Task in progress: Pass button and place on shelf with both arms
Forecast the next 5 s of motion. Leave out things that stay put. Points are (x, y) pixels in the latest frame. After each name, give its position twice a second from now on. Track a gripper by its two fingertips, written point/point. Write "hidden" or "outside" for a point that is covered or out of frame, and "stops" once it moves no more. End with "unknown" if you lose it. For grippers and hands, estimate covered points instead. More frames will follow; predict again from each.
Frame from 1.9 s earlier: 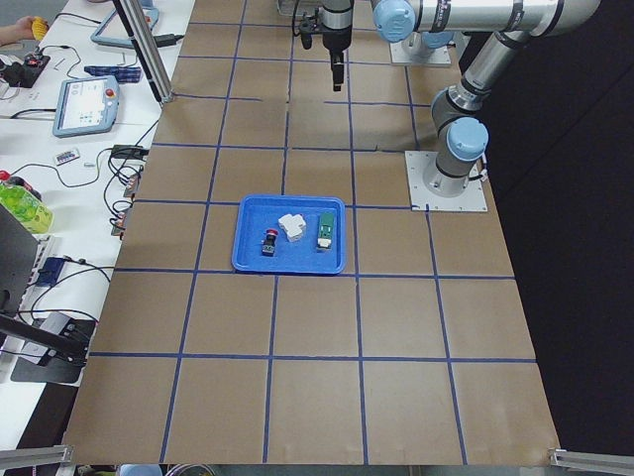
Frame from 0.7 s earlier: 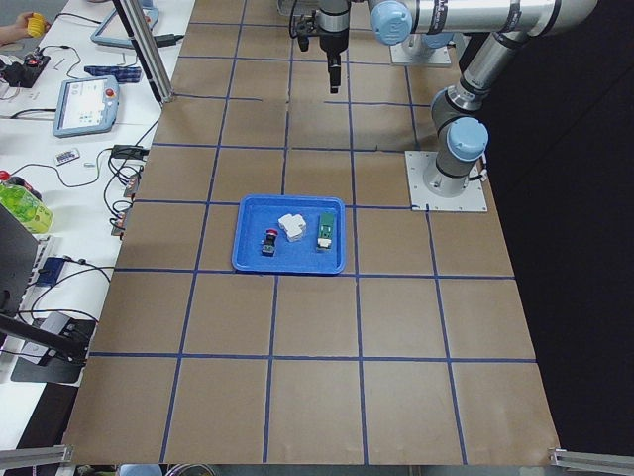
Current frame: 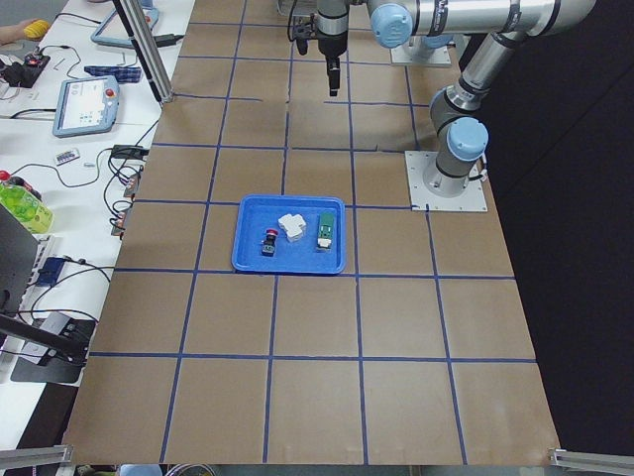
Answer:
red-capped black push button: (269, 242) (269, 242) (269, 242) (269, 242) (269, 242) (269, 242) (269, 242) (269, 242) (269, 242) (269, 242) (268, 226)
robot's left gripper: (333, 97)/(331, 77) (333, 101)/(329, 81) (326, 109)/(319, 89) (318, 154)/(299, 136) (310, 187)/(285, 175) (293, 211)/(264, 203) (285, 234)/(256, 229) (283, 244)/(254, 242) (285, 249)/(257, 249) (281, 250)/(262, 250) (275, 244)/(262, 243)

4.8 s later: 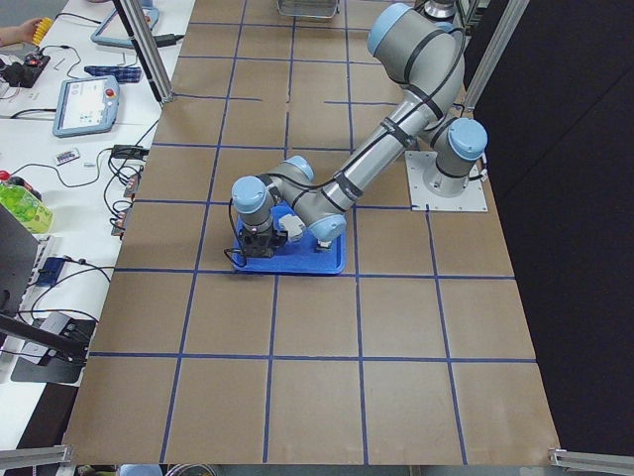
red-capped black push button: (269, 242) (266, 197) (268, 148) (282, 91) (295, 41) (301, 29) (307, 17) hidden hidden hidden hidden
robot's left gripper: (275, 248)/(263, 248) (273, 219)/(261, 218) (273, 144)/(260, 143) (285, 78)/(273, 77) (303, 46)/(291, 46) (311, 32)/(300, 32) (314, 21)/(303, 21) (316, 18)/(305, 18) (316, 17)/(305, 17) (317, 15)/(306, 15) (320, 8)/(307, 9)
robot's right gripper: outside outside outside outside outside outside outside outside/(317, 8) outside/(318, 10) outside/(315, 7) (312, 0)/(314, 6)

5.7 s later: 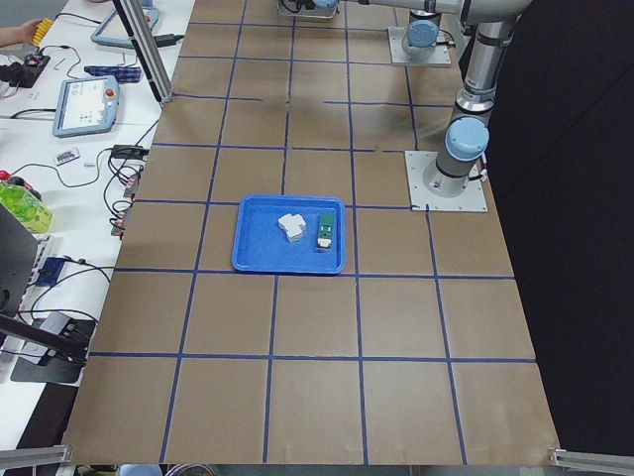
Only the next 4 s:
robot's left gripper: (312, 11)/(298, 11) (286, 49)/(273, 44) (287, 78)/(274, 65) (308, 82)/(301, 62) (321, 93)/(318, 75) (322, 89)/(322, 71) stops
robot's right gripper: outside/(311, 4) outside outside outside outside outside outside outside outside

